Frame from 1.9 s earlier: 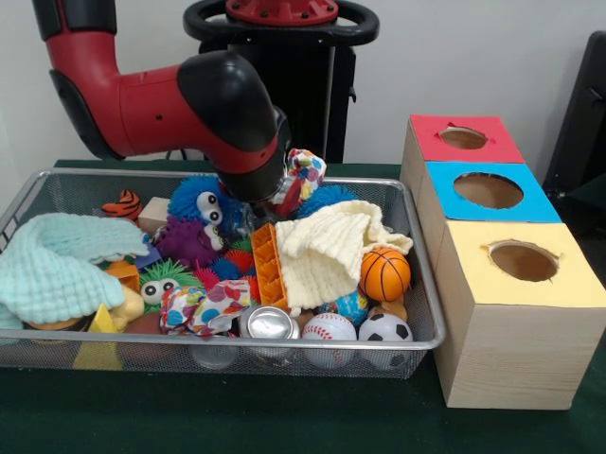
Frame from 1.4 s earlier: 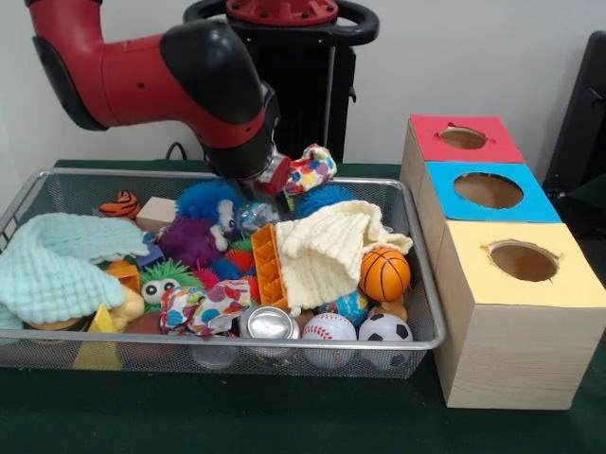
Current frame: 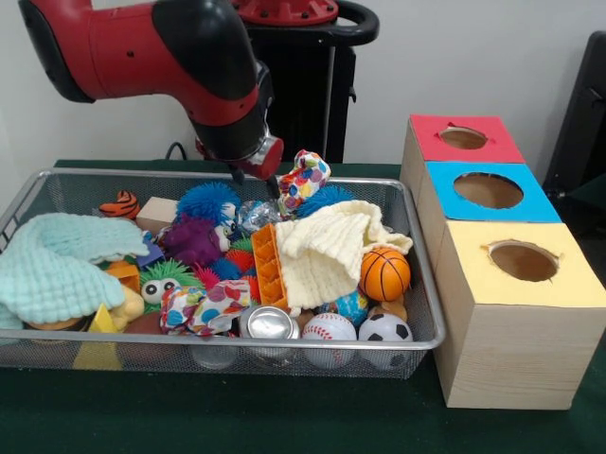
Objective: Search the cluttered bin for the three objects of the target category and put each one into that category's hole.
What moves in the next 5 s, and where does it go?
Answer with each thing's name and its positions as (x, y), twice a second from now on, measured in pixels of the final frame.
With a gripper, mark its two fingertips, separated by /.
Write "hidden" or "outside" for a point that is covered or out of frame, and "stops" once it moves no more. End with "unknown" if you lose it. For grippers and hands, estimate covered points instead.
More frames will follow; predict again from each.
gripper: (266, 192)/(240, 183) (286, 198)/(260, 190) (286, 209)/(260, 201) (280, 210)/(253, 201) (273, 210)/(246, 201) (264, 210)/(237, 200) (261, 221)/(234, 210) (261, 240)/(233, 231) (256, 239)/(237, 232) (238, 236)/(238, 236) (237, 239)/(237, 239)

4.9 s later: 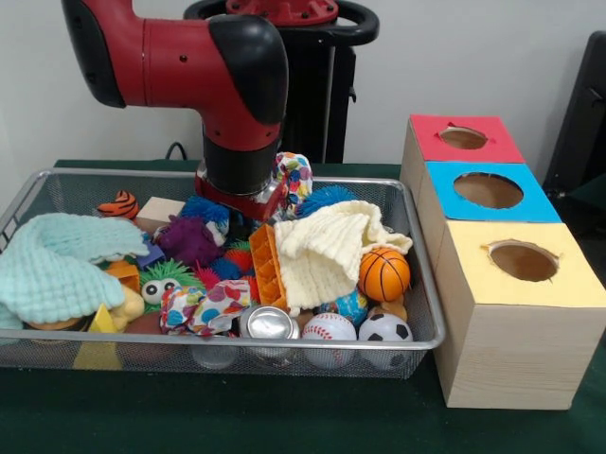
crushed clear plastic bottle: (258, 219) (263, 218) (267, 217) stops
blue googly-eyed puffer ball: (207, 216) (217, 213) stops
gripper: (235, 239)/(235, 239) (263, 236)/(263, 236) (268, 208)/(268, 208) (281, 204)/(281, 204) (291, 206)/(290, 205) (306, 211)/(279, 202) (302, 214)/(275, 206) (304, 215)/(276, 208) (305, 218)/(276, 210) (292, 221)/(263, 212) (278, 231)/(247, 222)

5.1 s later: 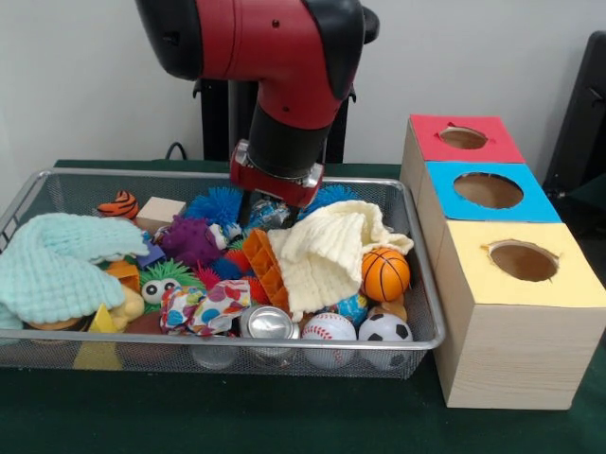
multicolored spiky caterpillar toy: (230, 268) (228, 270) (228, 270) (227, 270) (227, 270) (227, 270) (227, 270) (228, 270) (228, 269) (229, 265) (234, 250)
polka-dot cloth: (287, 189) (296, 182) stops
crushed clear plastic bottle: (267, 215) (254, 224) (265, 215) (271, 211) stops
gripper: (275, 234)/(244, 225) (256, 251)/(227, 241) (261, 261)/(235, 250) (262, 260)/(237, 249) (266, 260)/(241, 248) (267, 261)/(243, 249) (267, 261)/(243, 249) (259, 253)/(256, 251) (258, 252)/(258, 252) (256, 244)/(256, 244) (252, 214)/(252, 214)

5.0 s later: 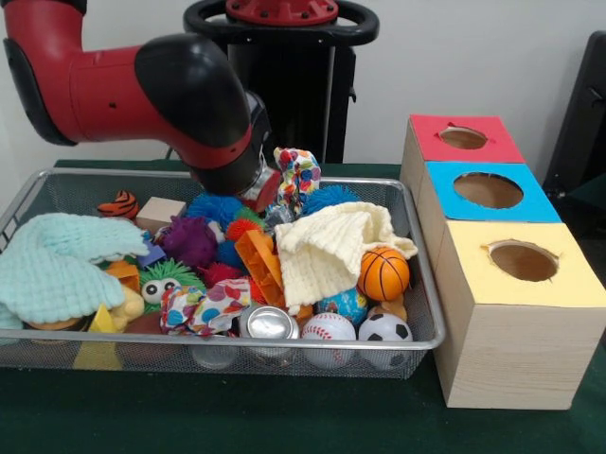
multicolored spiky caterpillar toy: (234, 250) (238, 228) (232, 221) (213, 238) (193, 267) (199, 269) (200, 261) stops
gripper: (252, 214)/(252, 214) (251, 182)/(251, 182) (243, 173)/(243, 173) (202, 202)/(202, 202) (173, 247)/(173, 247) (196, 247)/(162, 235) (181, 241)/(147, 228) (203, 230)/(175, 218) (250, 232)/(225, 220) (273, 237)/(248, 225) (290, 232)/(266, 220)

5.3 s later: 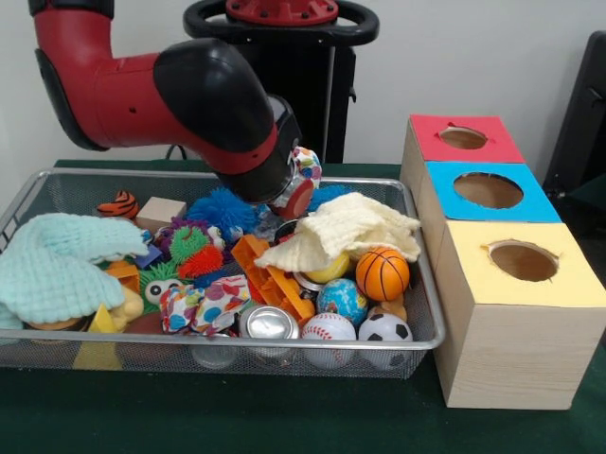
gripper: (303, 226)/(279, 214) (315, 220)/(291, 207) (304, 221)/(279, 207) (280, 211)/(255, 196) (261, 211)/(235, 194) (236, 227)/(213, 209) (234, 232)/(211, 214) (235, 227)/(213, 209) (236, 224)/(213, 205) (240, 225)/(217, 206) (249, 218)/(227, 200)

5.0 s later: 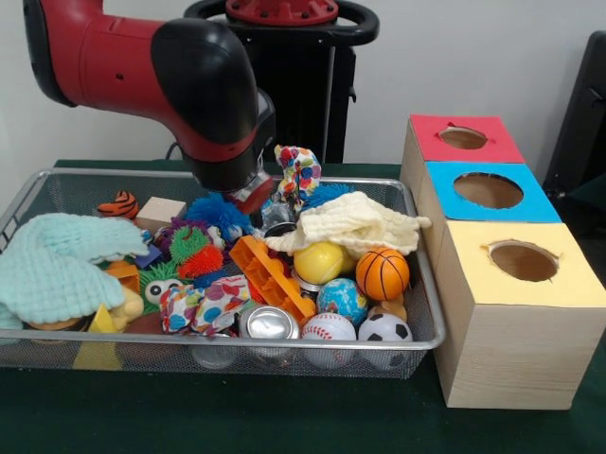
polka-dot cloth: (298, 176) (298, 176) (299, 177) (299, 178) (299, 179) (301, 179) (301, 178) (295, 182) (288, 198) stops
crushed clear plastic bottle: (275, 216) (273, 215) (271, 215) (271, 216) (272, 218) (272, 219) (271, 218) (262, 218) stops
gripper: (248, 218)/(226, 200) (268, 205)/(246, 189) (277, 206)/(255, 190) (281, 217)/(259, 201) (283, 220)/(261, 205) (278, 211)/(269, 205) (278, 211)/(270, 205) (269, 208)/(261, 202) (265, 200)/(261, 197) (278, 201)/(278, 201) (301, 186)/(301, 186)

